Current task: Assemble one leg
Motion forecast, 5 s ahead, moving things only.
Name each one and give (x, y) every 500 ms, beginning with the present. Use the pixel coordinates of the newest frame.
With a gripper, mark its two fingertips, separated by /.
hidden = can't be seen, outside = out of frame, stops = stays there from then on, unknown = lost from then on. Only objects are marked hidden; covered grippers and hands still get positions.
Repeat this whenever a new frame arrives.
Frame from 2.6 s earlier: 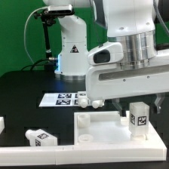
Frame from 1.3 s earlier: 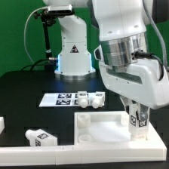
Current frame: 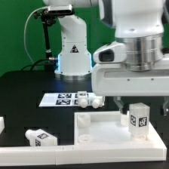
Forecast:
gripper: (129, 114)/(161, 114) (128, 115)/(160, 114) (132, 118)/(156, 113) (134, 116)/(149, 116) (137, 116)/(148, 120) (133, 116)/(152, 121) (124, 117)/(155, 114) (125, 121)/(150, 113) (132, 118)/(144, 116) (131, 117)/(145, 118) (130, 116)/(143, 119)

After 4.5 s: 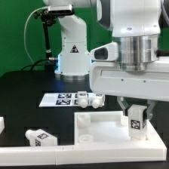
gripper: (131, 117)/(145, 118) (130, 116)/(143, 119) (123, 115)/(154, 114) (122, 122)/(149, 115) (129, 120)/(142, 118) (132, 118)/(145, 119) (134, 117)/(143, 122) (128, 118)/(153, 122) (124, 121)/(155, 119) (125, 122)/(149, 118) (130, 120)/(144, 119)

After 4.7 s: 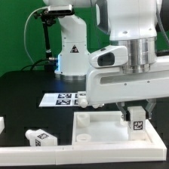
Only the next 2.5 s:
gripper: (130, 121)/(144, 119) (132, 118)/(145, 119) (134, 118)/(144, 122) (135, 117)/(140, 122) (139, 118)/(139, 123) (139, 118)/(137, 124)

